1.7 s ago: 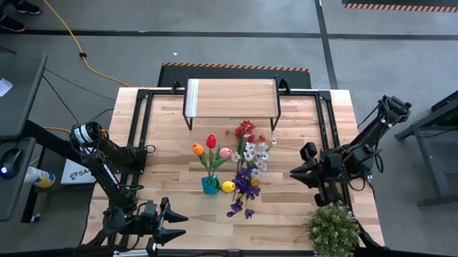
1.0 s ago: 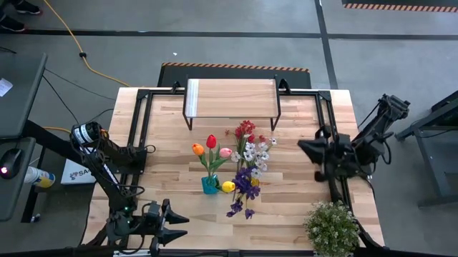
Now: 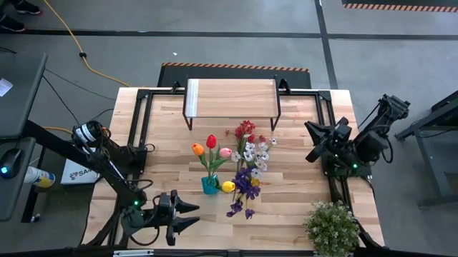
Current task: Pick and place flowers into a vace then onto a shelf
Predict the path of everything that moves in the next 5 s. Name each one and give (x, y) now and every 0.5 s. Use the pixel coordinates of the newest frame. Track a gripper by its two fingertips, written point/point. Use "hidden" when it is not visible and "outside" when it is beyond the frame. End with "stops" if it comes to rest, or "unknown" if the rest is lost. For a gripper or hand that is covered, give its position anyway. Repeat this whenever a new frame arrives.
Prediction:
robot's right gripper: (305, 123)/(306, 122) (314, 102)/(315, 102) (297, 94)/(297, 94) (295, 65)/(295, 64) (272, 91)/(272, 90) (276, 120)/(275, 119) (273, 136)/(273, 135) (271, 144)/(271, 144) (269, 143)/(269, 143) (267, 145)/(267, 145) (263, 148)/(262, 148)

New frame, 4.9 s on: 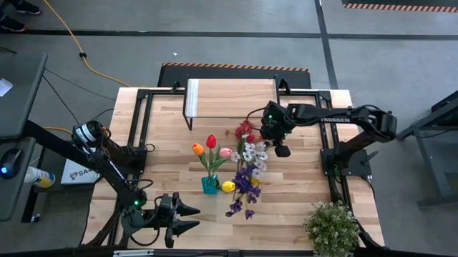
robot's right gripper: (264, 148)/(264, 147) (260, 148)/(260, 147) (259, 148)/(258, 144) (260, 149)/(259, 144) (258, 150)/(256, 145) (258, 153)/(257, 148) (253, 152)/(251, 147) (249, 154)/(247, 149) stops

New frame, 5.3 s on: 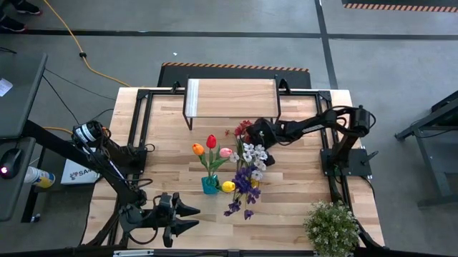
red flower bunch: (245, 146) (245, 146) (246, 145) (248, 145) (249, 145) (250, 145) (256, 147) (261, 150) (267, 151) (277, 150) (287, 149)
robot's right gripper: (250, 158)/(246, 149) (247, 157)/(242, 148) (248, 157)/(245, 148) (248, 154)/(247, 148) (248, 152)/(248, 148) (250, 152)/(250, 150) (259, 152)/(259, 152) (266, 155)/(266, 155) (275, 156)/(275, 156) (287, 149)/(287, 149) (289, 150)/(289, 150)

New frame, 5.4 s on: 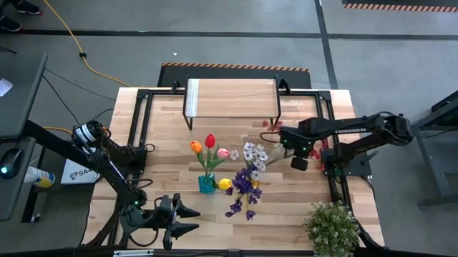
red flower bunch: (296, 148) (305, 141) (315, 134) (319, 124) (318, 113) (318, 101) (296, 90) (285, 95) (279, 108) (269, 117) (258, 126)
robot's left gripper: (200, 215)/(198, 227) (200, 215)/(199, 227) (200, 215)/(199, 227) (200, 215)/(199, 227) (200, 215)/(199, 227) (199, 212)/(197, 222) (194, 204)/(190, 211) (184, 196)/(177, 207) (179, 178)/(177, 191) (178, 168)/(181, 180) (177, 167)/(180, 177)
robot's right gripper: (301, 154)/(301, 154) (306, 151)/(306, 151) (311, 140)/(311, 140) (315, 129)/(315, 129) (315, 115)/(315, 115) (307, 104)/(308, 104) (290, 95)/(290, 95) (281, 102)/(281, 102) (278, 116)/(278, 116) (274, 126)/(274, 126) (252, 134)/(252, 134)

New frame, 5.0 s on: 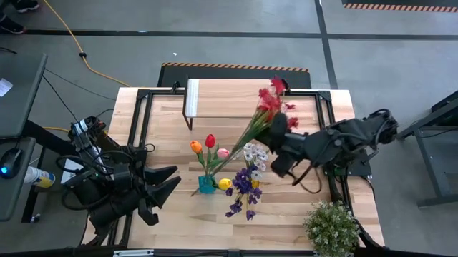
red flower bunch: (258, 126) (240, 136) (230, 143) (224, 150) (223, 150) (221, 149) (220, 148) (218, 146) (216, 144) stops
robot's left gripper: (177, 167)/(180, 177) (178, 170)/(182, 178) (184, 180)/(187, 189) (196, 187)/(198, 196) (212, 189)/(213, 198) (215, 193)/(215, 196) (215, 195)/(215, 195) (215, 194)/(215, 194) (213, 188)/(213, 188) (211, 182)/(211, 182) (210, 180)/(210, 180)
robot's right gripper: (252, 134)/(252, 134) (232, 145)/(232, 145) (226, 150)/(226, 150) (219, 160)/(219, 160) (218, 161)/(218, 161) (218, 160)/(218, 160) (219, 160)/(219, 160) (226, 157)/(225, 155) (239, 155)/(238, 151) (254, 149)/(254, 144) (260, 153)/(261, 145)

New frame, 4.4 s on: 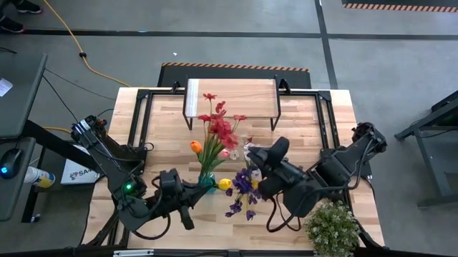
red flower bunch: (215, 142) (216, 142) (217, 140) (224, 135) (230, 131) (233, 130) (237, 132) (241, 136) (261, 129) (296, 116) (315, 110)
robot's left gripper: (211, 183)/(211, 184) (210, 180)/(210, 180) (210, 178)/(210, 178) (218, 170)/(218, 171) (223, 166)/(223, 166) (225, 164)/(225, 164) (228, 162)/(228, 162) (228, 162)/(228, 162) (225, 162)/(228, 168) (224, 160)/(227, 167) (220, 155)/(224, 161)
robot's right gripper: (251, 151)/(251, 146) (261, 151)/(262, 143) (253, 159)/(252, 150) (238, 157)/(236, 149) (226, 151)/(224, 143) (228, 155)/(224, 147) (228, 154)/(225, 148) (227, 152)/(226, 151) (241, 142)/(241, 142) (287, 119)/(287, 119) (298, 134)/(298, 134)

